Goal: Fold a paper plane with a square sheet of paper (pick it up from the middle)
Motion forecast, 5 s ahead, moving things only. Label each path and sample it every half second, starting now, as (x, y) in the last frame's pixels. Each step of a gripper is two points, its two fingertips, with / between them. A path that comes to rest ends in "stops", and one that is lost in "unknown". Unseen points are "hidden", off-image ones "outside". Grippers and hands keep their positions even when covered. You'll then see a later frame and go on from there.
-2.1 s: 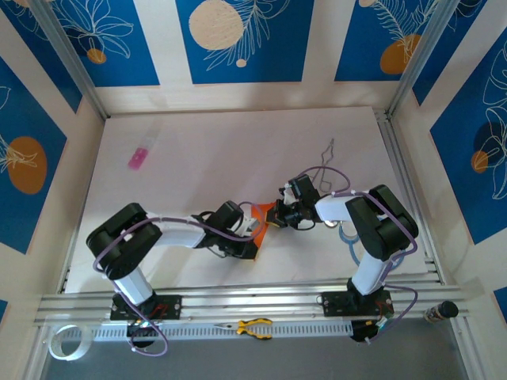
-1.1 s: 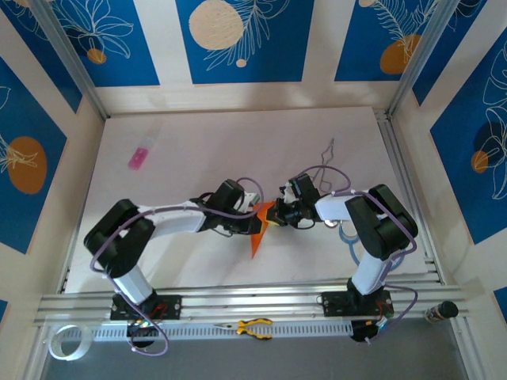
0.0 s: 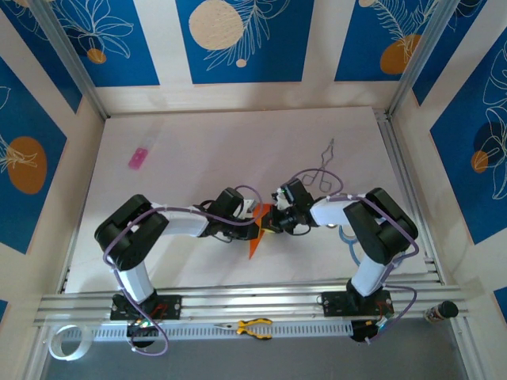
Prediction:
orange folded paper plane: (260, 223) (260, 223) (260, 223) (260, 223) (259, 223) (259, 223) (258, 223) (255, 226) stops
robot's left gripper: (258, 236)/(258, 236) (258, 236)/(258, 236) (258, 236)/(258, 236) (257, 236)/(258, 236) (263, 225)/(263, 225) (268, 226)/(268, 226) (266, 232)/(266, 232) (252, 245)/(252, 246) (250, 247)/(251, 247) (251, 247)/(252, 247) (248, 253)/(248, 253)
robot's right gripper: (262, 227)/(262, 227) (275, 207)/(275, 208) (276, 199)/(277, 199) (268, 212)/(268, 212) (268, 212)/(268, 212) (268, 212)/(268, 212) (268, 212)/(268, 212) (268, 212)/(268, 212) (265, 210)/(266, 210) (260, 225)/(260, 225) (264, 222)/(264, 222)

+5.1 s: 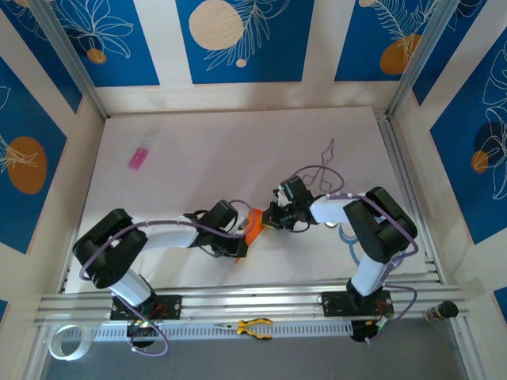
robot's left gripper: (246, 255)/(246, 255) (236, 232)/(239, 232) (237, 235)/(241, 235) (239, 236)/(243, 235) (244, 236)/(248, 235) (244, 238)/(248, 237) (245, 240)/(250, 238) (249, 239)/(252, 238) (253, 237)/(254, 237) (249, 234)/(249, 234) (247, 233)/(247, 233)
robot's right gripper: (263, 222)/(264, 222) (260, 218)/(261, 219) (266, 221)/(269, 222) (264, 228)/(267, 229) (263, 228)/(266, 229) (263, 228)/(266, 229) (263, 228)/(266, 229) (263, 228)/(266, 229) (263, 228)/(266, 229) (261, 224)/(266, 225) (250, 219)/(257, 221)

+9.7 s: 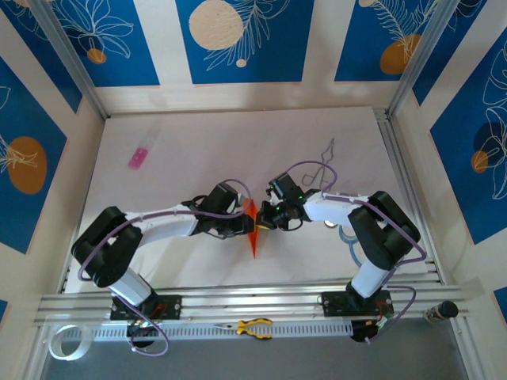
orange folded paper plane: (250, 222) (250, 222) (250, 222) (250, 222) (251, 222) (252, 222) (251, 222) (245, 215) (240, 216) stops
robot's left gripper: (247, 231)/(253, 230) (246, 233)/(253, 232) (245, 233)/(251, 232) (248, 232)/(255, 230) (248, 234)/(253, 233) (250, 233)/(253, 232) (250, 234)/(251, 233) (242, 224)/(243, 224) (234, 225)/(234, 225) stops
robot's right gripper: (258, 223)/(258, 223) (258, 223)/(258, 223) (258, 223)/(258, 223) (257, 224)/(257, 224) (257, 224)/(258, 224) (257, 222)/(257, 222) (257, 222)/(257, 222) (265, 208)/(270, 211) (273, 214)/(278, 217) stops

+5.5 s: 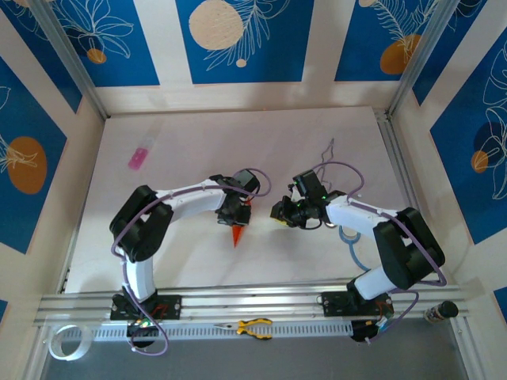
orange folded paper plane: (241, 216) (242, 215) (240, 210) (242, 205) (243, 203) (243, 203) (242, 202) (242, 202) (242, 201) (242, 202) (238, 203)
robot's left gripper: (237, 223)/(239, 223) (236, 222)/(239, 222) (233, 217)/(239, 217) (233, 211)/(242, 210) (233, 210)/(243, 210) (234, 209)/(245, 209) (233, 201)/(247, 200) (218, 194)/(231, 191) (225, 196)/(234, 193) (228, 197)/(230, 196) (226, 200)/(228, 200)
robot's right gripper: (273, 216)/(277, 219) (273, 216)/(277, 219) (278, 212)/(283, 215) (288, 206)/(293, 209) (291, 208)/(296, 211) (298, 205)/(303, 208) (311, 195)/(317, 199) (310, 198)/(316, 202) (303, 201)/(309, 205) stops

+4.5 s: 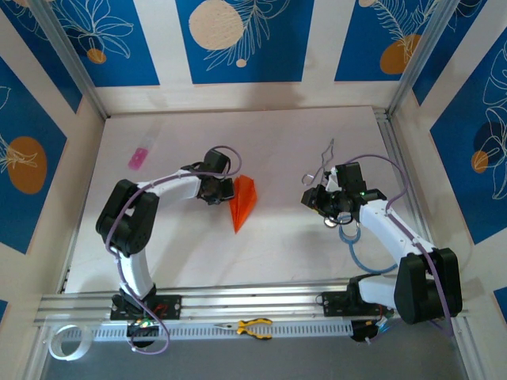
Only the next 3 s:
robot's left gripper: (228, 197)/(230, 196) (226, 200)/(228, 200) (225, 200)/(229, 199) (208, 195)/(218, 191) (146, 182)/(176, 179) (146, 185)/(174, 186) (145, 184)/(172, 183)
robot's right gripper: (303, 201)/(309, 205) (303, 201)/(309, 205) (303, 202)/(309, 206) (308, 192)/(321, 196) (315, 182)/(334, 180) (317, 182)/(342, 180) (320, 177)/(346, 175)

